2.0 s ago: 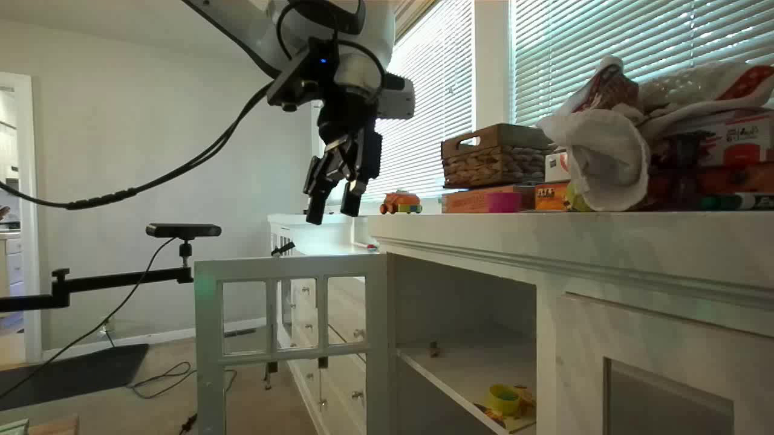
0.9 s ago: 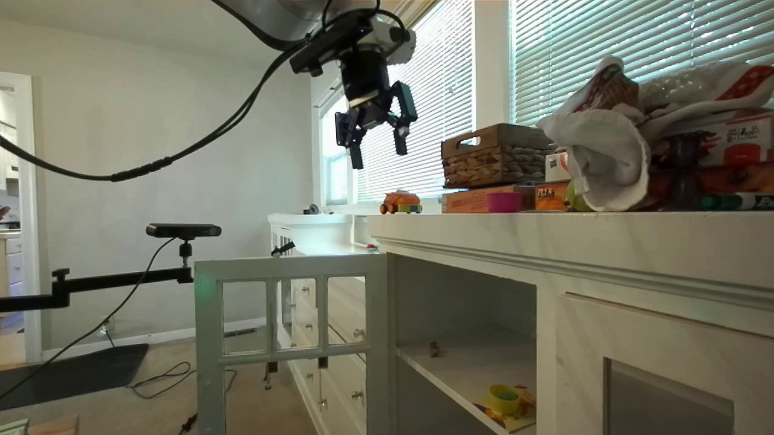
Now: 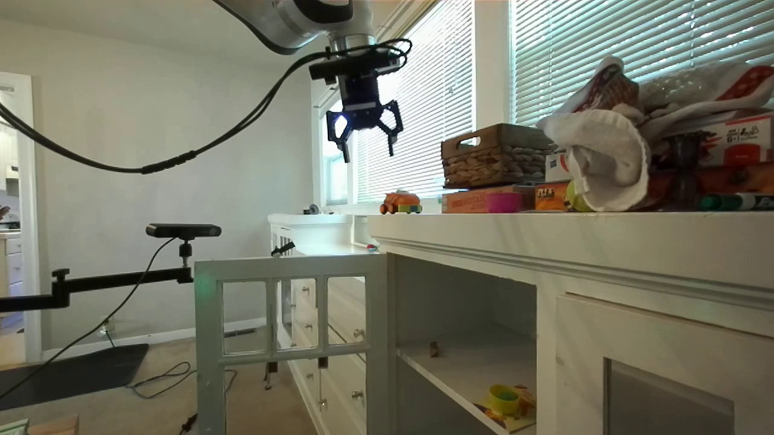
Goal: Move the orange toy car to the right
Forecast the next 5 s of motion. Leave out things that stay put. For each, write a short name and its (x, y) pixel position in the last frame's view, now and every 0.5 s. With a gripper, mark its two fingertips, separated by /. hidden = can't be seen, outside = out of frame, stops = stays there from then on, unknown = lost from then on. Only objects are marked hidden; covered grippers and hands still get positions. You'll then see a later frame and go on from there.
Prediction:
gripper: (391, 157)/(351, 163) (400, 153)/(360, 160) (407, 160)/(369, 168) (406, 161)/(372, 169) (404, 169)/(374, 175) (407, 174)/(380, 180) (411, 174)/(384, 181) (411, 174)/(384, 180) (411, 174)/(384, 180) (412, 178)/(386, 184) (410, 172)/(385, 178)

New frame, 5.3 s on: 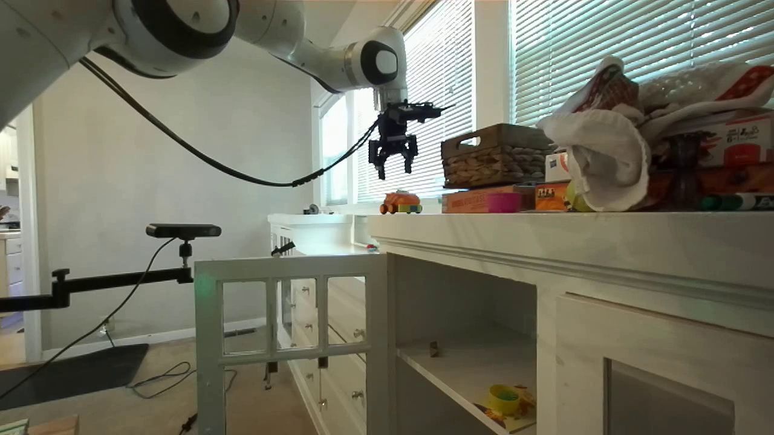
gripper: (408, 174)/(384, 180) (415, 184)/(393, 190) (415, 185)/(393, 191) (408, 186)/(387, 191) (403, 188)/(383, 193) (403, 189)/(383, 195) (404, 190)/(384, 195) (405, 188)/(385, 193) stops

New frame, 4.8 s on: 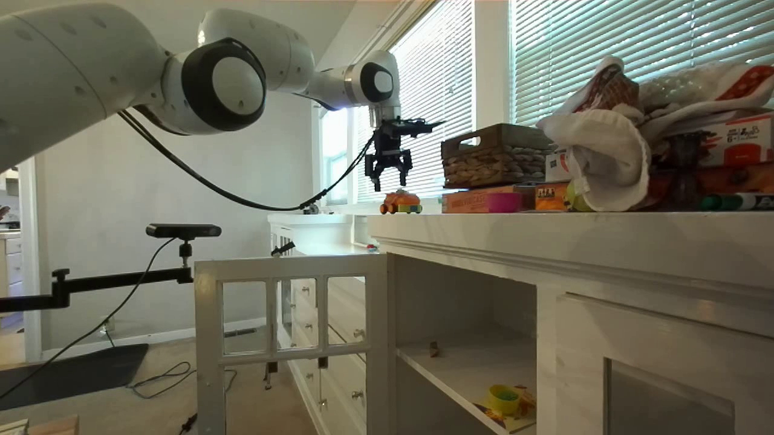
gripper: (403, 186)/(379, 192) (403, 185)/(379, 191) (407, 186)/(382, 192) (408, 189)/(383, 195) (408, 191)/(383, 197) (406, 192)/(381, 198) (406, 192)/(381, 198) (409, 191)/(383, 198) (411, 193)/(385, 199) (413, 196)/(387, 202) (413, 197)/(391, 203)

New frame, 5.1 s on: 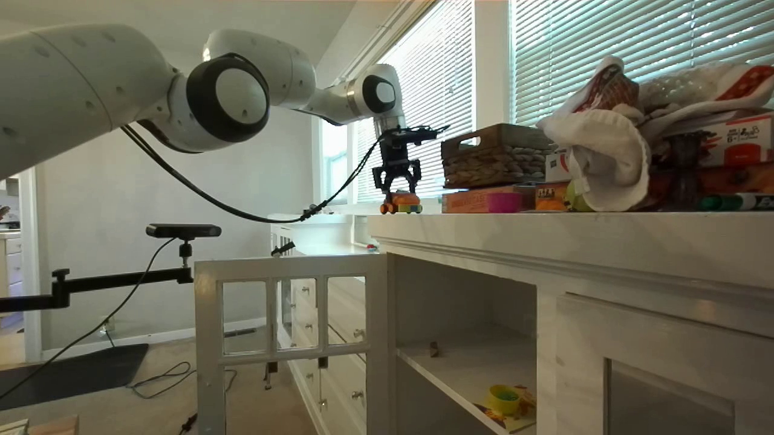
orange toy car: (400, 203) (401, 203) (403, 203) (405, 203) (406, 203) (408, 203) (409, 201) (409, 197) (409, 189) stops
gripper: (413, 197)/(391, 203) (413, 197)/(392, 203) (415, 197)/(394, 203) (417, 197)/(395, 203) (418, 197)/(397, 203) (421, 197)/(399, 202) (422, 197)/(400, 202) (421, 192)/(399, 198) (421, 182)/(400, 188) stops

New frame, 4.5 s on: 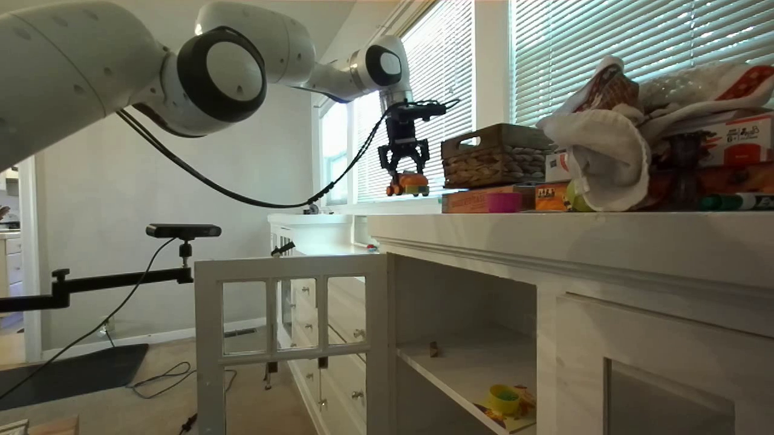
orange toy car: (408, 185) (410, 188) (410, 193) (410, 197) (410, 201) stops
gripper: (420, 179)/(398, 184) (423, 182)/(400, 187) (424, 184)/(401, 189) (424, 195)/(401, 199) stops

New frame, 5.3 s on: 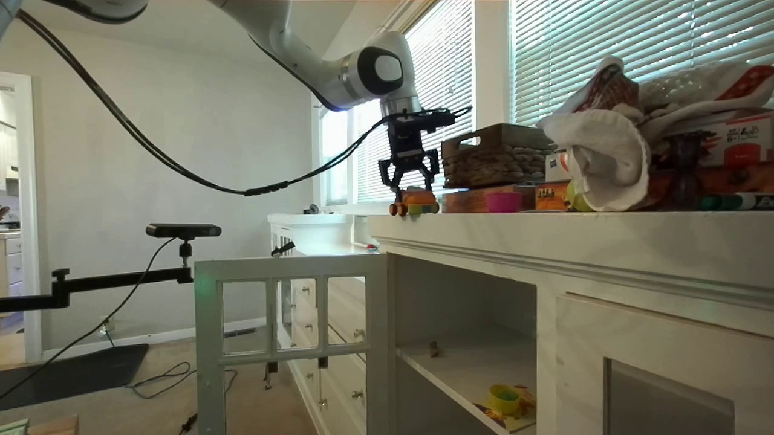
orange toy car: (415, 204) (419, 203) (421, 203) (423, 200) (425, 197) (427, 200) (430, 202) (433, 202) stops
gripper: (429, 195)/(402, 202) (434, 194)/(407, 202) (435, 194)/(408, 201) (439, 191)/(411, 198) (440, 187)/(414, 195) (438, 193)/(413, 201) (441, 192)/(416, 201) (446, 192)/(420, 200) stops

